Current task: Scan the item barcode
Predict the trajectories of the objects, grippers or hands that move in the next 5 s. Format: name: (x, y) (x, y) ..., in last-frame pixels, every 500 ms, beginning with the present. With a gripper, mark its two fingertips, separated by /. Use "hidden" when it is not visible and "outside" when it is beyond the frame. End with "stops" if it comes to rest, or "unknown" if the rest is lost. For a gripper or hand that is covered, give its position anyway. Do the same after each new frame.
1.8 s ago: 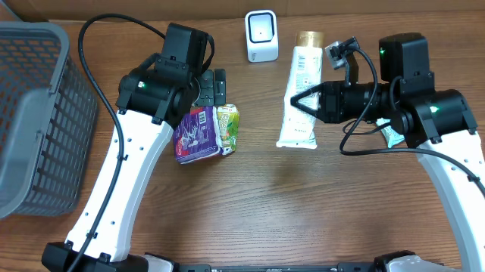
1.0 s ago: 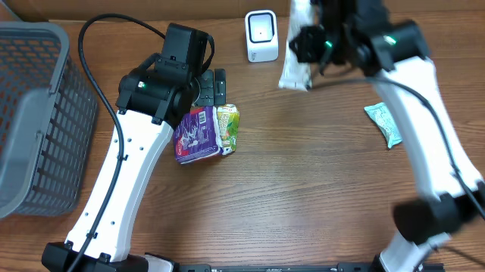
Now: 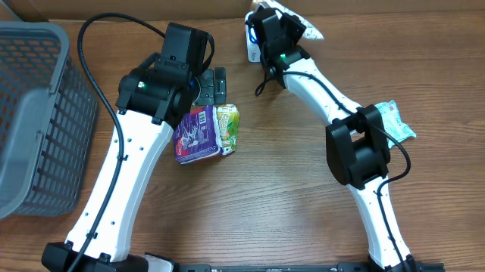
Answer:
white tube with gold cap: (288, 20) (318, 39) (348, 58) (378, 77) (375, 89) (371, 101) (368, 111) stops
purple pack: (196, 134) (196, 134) (196, 134) (196, 134) (196, 134) (196, 134) (196, 134) (196, 134) (204, 138) (222, 148) (241, 157)
green and yellow pouch: (227, 129) (227, 129) (227, 129) (227, 129) (227, 129) (227, 129) (227, 129) (227, 129) (228, 128) (233, 127) (238, 125)
robot's left gripper: (173, 86)/(217, 84) (160, 92)/(206, 93) (103, 91)/(151, 79) (95, 92)/(143, 78) stops
robot's right gripper: (292, 22)/(293, 21) (278, 29)/(279, 27) (295, 37)/(297, 35) (382, 65)/(384, 67) (366, 106)/(374, 115) (387, 109)/(413, 130) (280, 89)/(312, 95) (211, 132)/(241, 135) (199, 144)/(223, 145) (222, 150)/(222, 150) (261, 164)/(262, 164)

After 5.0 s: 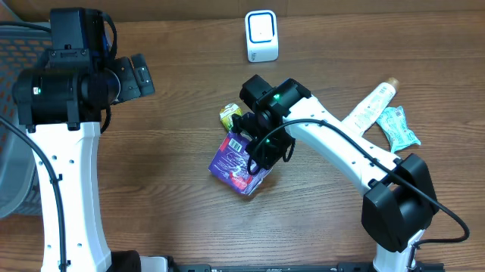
purple pack: (241, 157) (248, 147) (255, 136) (259, 130) (256, 132) (254, 133) (256, 132) (258, 130) (254, 123) (260, 91) (272, 80)
green and yellow pouch: (238, 125) (238, 122) (237, 119) (237, 118) stops
robot's right gripper: (261, 164)/(262, 164) (273, 132)/(276, 124) (270, 114)/(299, 103) (280, 125)/(298, 134) (268, 133)/(278, 140) (271, 131)/(280, 138) (268, 146)/(281, 155) (268, 148)/(270, 149) (271, 141)/(271, 141) (282, 103)/(282, 103) (298, 95)/(298, 95)

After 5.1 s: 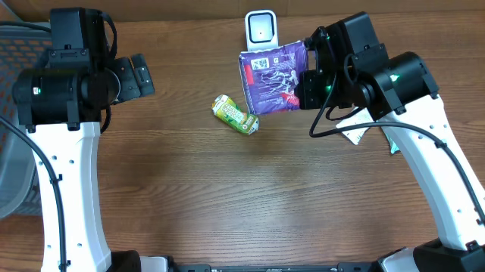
purple pack: (274, 79) (299, 32) (301, 3) (286, 3) (292, 6) (289, 10) (285, 19) (275, 40) (353, 53) (410, 83) (420, 126)
robot's right gripper: (299, 92)/(299, 92) (317, 42)/(317, 42) (308, 5)/(308, 5) (292, 5)/(292, 5) (301, 8)/(301, 8) (298, 16)/(298, 16) (286, 22)/(286, 22) (281, 50)/(281, 50) (378, 70)/(378, 70) (420, 121)/(421, 122) (409, 107)/(437, 130)

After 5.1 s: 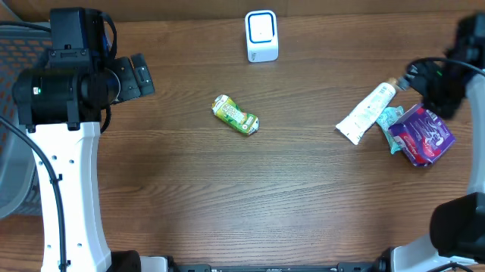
green and yellow pouch: (235, 115) (235, 115) (235, 115) (235, 115) (235, 115) (226, 113) (220, 115) hidden hidden (243, 122) (244, 123)
robot's right gripper: (396, 87)/(426, 107) (264, 100)/(294, 90) (233, 125)/(259, 105) (256, 102)/(275, 99) (247, 119)/(258, 123) (240, 120)/(248, 122) (237, 125)/(237, 125) (277, 119)/(277, 119) (263, 137)/(266, 135) (238, 153)/(249, 146) (253, 119)/(281, 107)

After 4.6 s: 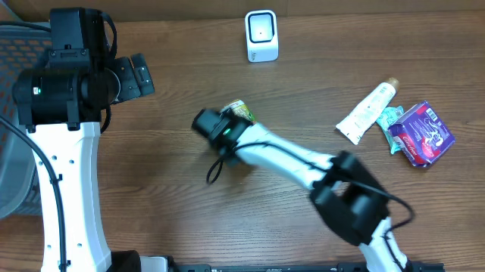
green and yellow pouch: (243, 122) (244, 123) (245, 124) (243, 121) (243, 114) (243, 111) (244, 112) (259, 121) (283, 135) (281, 135) (263, 144)
robot's right gripper: (240, 146)/(252, 139) (251, 124)/(277, 111) (223, 136)/(243, 122) (225, 152)/(242, 142) (254, 123)/(277, 117) (246, 100)/(269, 104) (233, 110)/(256, 126) (246, 120)/(247, 121) (291, 143)/(291, 143) (269, 151)/(282, 145) (242, 166)/(269, 154)

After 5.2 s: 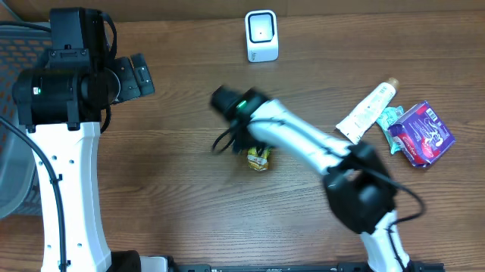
green and yellow pouch: (264, 147) (264, 147) (264, 146) (265, 146) (282, 148) (286, 136) (281, 137) (274, 142) (271, 145) stops
robot's right gripper: (248, 142)/(278, 140) (258, 132)/(283, 142) (256, 158)/(274, 169) (262, 164)/(265, 166) (281, 166)/(281, 166) (300, 152)/(300, 152) (271, 167)/(287, 154) (251, 168)/(275, 152) (269, 142)/(298, 139) (260, 161)/(282, 160) (262, 162)/(280, 162)

